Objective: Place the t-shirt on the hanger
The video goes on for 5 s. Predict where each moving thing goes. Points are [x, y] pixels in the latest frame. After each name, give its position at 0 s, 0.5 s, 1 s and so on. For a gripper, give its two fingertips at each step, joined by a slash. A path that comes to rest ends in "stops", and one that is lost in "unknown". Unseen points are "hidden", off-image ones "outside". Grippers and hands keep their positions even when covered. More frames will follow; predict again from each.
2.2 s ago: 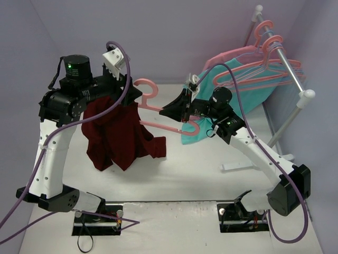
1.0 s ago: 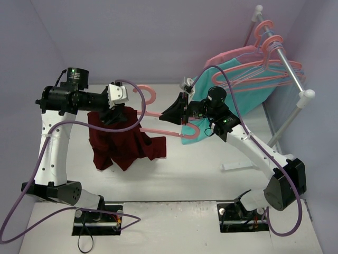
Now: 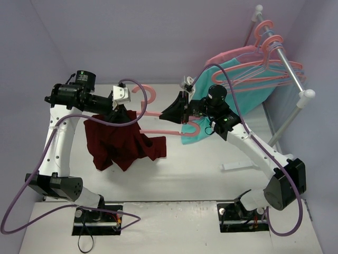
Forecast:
dark red t-shirt: [120, 139] [120, 143] [119, 144] [118, 145] [118, 148] [118, 150] [120, 149] [127, 146] [134, 141] [137, 137] [144, 130]
pink plastic hanger: [144, 118] [142, 122] [135, 115] [131, 112] [131, 115] [132, 118] [133, 118] [139, 119] [142, 121] [145, 121] [149, 114]
robot's left gripper: [132, 119]/[132, 120] [128, 126]/[128, 126] [122, 123]/[122, 123] [120, 124]/[120, 124] [120, 125]/[121, 125] [122, 128]/[122, 128] [122, 128]/[122, 128] [126, 129]/[127, 130] [129, 132]/[129, 132] [129, 130]/[130, 130] [133, 123]/[133, 123]
robot's right gripper: [158, 116]/[158, 116] [172, 104]/[179, 95] [180, 112]/[188, 108] [150, 137]/[162, 136] [139, 142]/[150, 142] [135, 150]/[143, 149] [141, 153]/[141, 153] [172, 124]/[172, 124] [185, 111]/[185, 111] [191, 107]/[191, 107] [191, 93]/[191, 93]

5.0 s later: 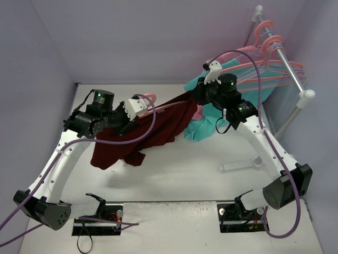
dark red t-shirt: [144, 130] [138, 114] [141, 135] [145, 139] [147, 141] [146, 144] [147, 141] [153, 124] [144, 64] [161, 103] [204, 116]
pink plastic hanger: [149, 114] [144, 89] [150, 114] [151, 121] [151, 128] [152, 132] [153, 127] [157, 102] [152, 28] [165, 84] [217, 86]
robot's left gripper: [133, 123]/[133, 123] [126, 99]/[126, 100] [135, 123]/[136, 123] [140, 125]/[140, 125] [137, 131]/[137, 131] [137, 132]/[137, 133] [136, 135]/[136, 135] [105, 101]/[116, 113] [28, 74]/[60, 78] [47, 87]/[69, 89] [43, 89]/[65, 87]
robot's right gripper: [191, 93]/[191, 93] [159, 74]/[159, 74] [161, 108]/[161, 108] [163, 114]/[171, 105] [174, 121]/[179, 107] [162, 135]/[164, 121] [167, 135]/[167, 135] [175, 111]/[175, 111] [174, 34]/[175, 34] [181, 99]/[181, 99] [227, 106]/[228, 106]

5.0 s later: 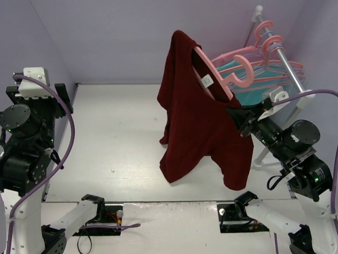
dark red t-shirt: [204, 116] [208, 136] [210, 144] [209, 151] [222, 146] [234, 142] [237, 136] [240, 133] [240, 133] [240, 133] [238, 136]
pink plastic hanger: [217, 86] [226, 105] [238, 112] [229, 120] [260, 113] [278, 101] [279, 95] [281, 91] [281, 90] [280, 90] [278, 90]
robot's left gripper: [43, 89]/[65, 87] [62, 97]/[81, 97] [69, 101]/[88, 101] [71, 103]/[90, 103] [75, 102]/[93, 103] [84, 101]/[102, 103] [89, 101]/[106, 103] [88, 103]/[105, 106] [89, 105]/[105, 108] [84, 104]/[103, 107] [74, 99]/[97, 101]
robot's right gripper: [227, 106]/[228, 106] [239, 127]/[240, 127] [240, 136]/[240, 136] [233, 147]/[234, 147] [259, 139]/[260, 139] [268, 122]/[268, 123] [262, 110]/[262, 110] [266, 103]/[267, 103] [262, 102]/[262, 103] [250, 91]/[267, 106] [268, 94]/[292, 108]

